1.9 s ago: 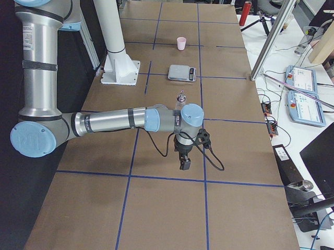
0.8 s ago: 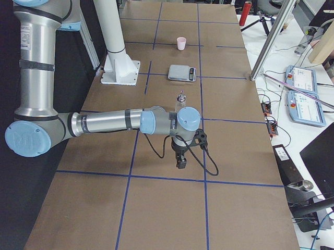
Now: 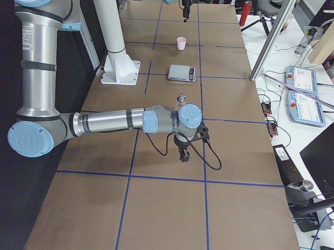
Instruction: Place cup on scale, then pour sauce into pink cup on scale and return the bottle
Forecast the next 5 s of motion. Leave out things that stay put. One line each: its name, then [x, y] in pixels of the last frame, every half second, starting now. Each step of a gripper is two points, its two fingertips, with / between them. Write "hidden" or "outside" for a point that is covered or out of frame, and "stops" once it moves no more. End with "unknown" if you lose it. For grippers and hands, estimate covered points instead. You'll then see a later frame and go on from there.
pink cup: [181, 43] [181, 43] [181, 43] [181, 43] [181, 43] [183, 44] [184, 47] [183, 56] [182, 60] [182, 64] [181, 66]
robot's left gripper: [188, 19]/[185, 22] [185, 30]/[183, 34] [183, 35]/[181, 39] [183, 36]/[181, 40] [183, 38]/[181, 42] [182, 41]/[182, 41] [184, 42]/[184, 42] [182, 57]/[182, 57] [181, 62]/[181, 63] stops
robot's right gripper: [177, 142]/[182, 158] [177, 141]/[182, 158] [176, 143]/[181, 160] [175, 144]/[180, 160] [175, 144]/[180, 161] [175, 144]/[180, 161] [175, 144]/[180, 160] [178, 140]/[184, 156] [179, 138]/[186, 153] [178, 131]/[185, 147] [180, 120]/[186, 135]

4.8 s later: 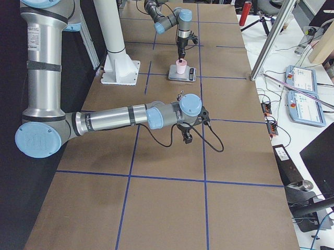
robot's left gripper: [180, 62]/[181, 62] [179, 57]/[180, 59] [180, 55]/[181, 57] [181, 54]/[182, 56] [184, 53]/[184, 54] [185, 48]/[186, 50] [186, 46]/[187, 47] [186, 44]/[187, 46] [186, 43]/[187, 45] [186, 37]/[187, 40] [186, 35]/[187, 39]
robot's right gripper: [179, 125]/[185, 140] [183, 109]/[188, 124] [176, 94]/[179, 107] [169, 88]/[170, 101] [166, 94]/[167, 105] [171, 96]/[171, 107] [174, 97]/[174, 108] [175, 99]/[175, 110] [176, 98]/[176, 108] stops

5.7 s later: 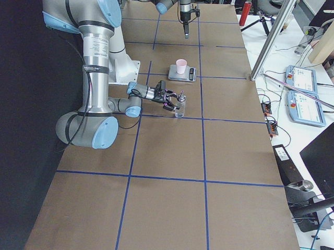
clear glass sauce bottle with metal spout: [180, 106] [181, 106] [181, 106] [181, 105] [182, 104] [182, 98] [183, 91] [185, 83] [188, 75] [189, 71] [189, 71]
robot's right gripper: [179, 98]/[180, 108] [181, 99]/[181, 109] [184, 100]/[184, 110] [185, 100]/[186, 110] [186, 103]/[186, 111] [187, 98]/[188, 105] [186, 91]/[187, 97] [187, 82]/[190, 88] [190, 74]/[193, 77] [193, 73]/[196, 72] [192, 75]/[195, 70]

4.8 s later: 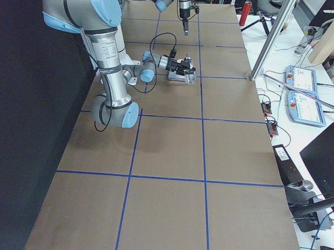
clear glass sauce bottle with metal spout: [189, 71] [189, 71] [189, 70] [190, 68] [190, 67] [189, 67] [188, 69] [186, 65] [185, 67] [185, 82] [186, 92]
robot's right gripper: [193, 74]/[196, 70] [191, 75]/[194, 69] [192, 74]/[194, 67] [193, 72]/[195, 63] [194, 70]/[195, 61] [193, 70]/[195, 62] [191, 72]/[193, 67] [189, 69]/[191, 69] [190, 68]/[191, 72] [190, 83]/[190, 89] [192, 92]/[191, 99]

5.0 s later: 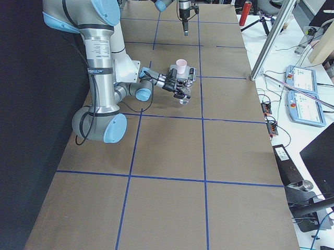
clear glass sauce bottle with metal spout: [186, 92] [186, 99] [186, 105] stops
robot's left gripper: [185, 32]/[187, 36] [185, 31]/[187, 35] [185, 31]/[186, 35] [185, 31]/[186, 35] [185, 31]/[186, 35] [185, 31]/[186, 35] [185, 31]/[186, 36] [185, 31]/[186, 35] [185, 31]/[186, 35] [184, 31]/[185, 35] [191, 23]/[190, 28]
robot's right gripper: [192, 92]/[191, 98] [192, 96]/[191, 103] [191, 104]/[190, 111] [191, 105]/[190, 112] [191, 106]/[190, 114] [189, 104]/[187, 114] [183, 105]/[182, 115] [176, 106]/[176, 117] [169, 117]/[169, 129] [170, 124]/[171, 137] [183, 132]/[184, 145]

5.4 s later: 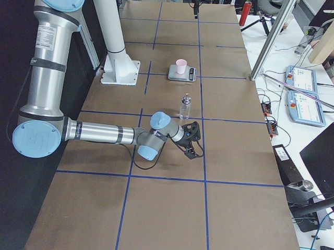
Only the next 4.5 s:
robot's left gripper: [198, 14]/[196, 19] [201, 4]/[199, 9] outside/[194, 3] outside outside outside outside outside stops
robot's right gripper: [195, 141]/[197, 155] [198, 153]/[201, 170] [186, 160]/[191, 179] [183, 152]/[188, 171] [176, 153]/[180, 171] [180, 149]/[184, 167] stops

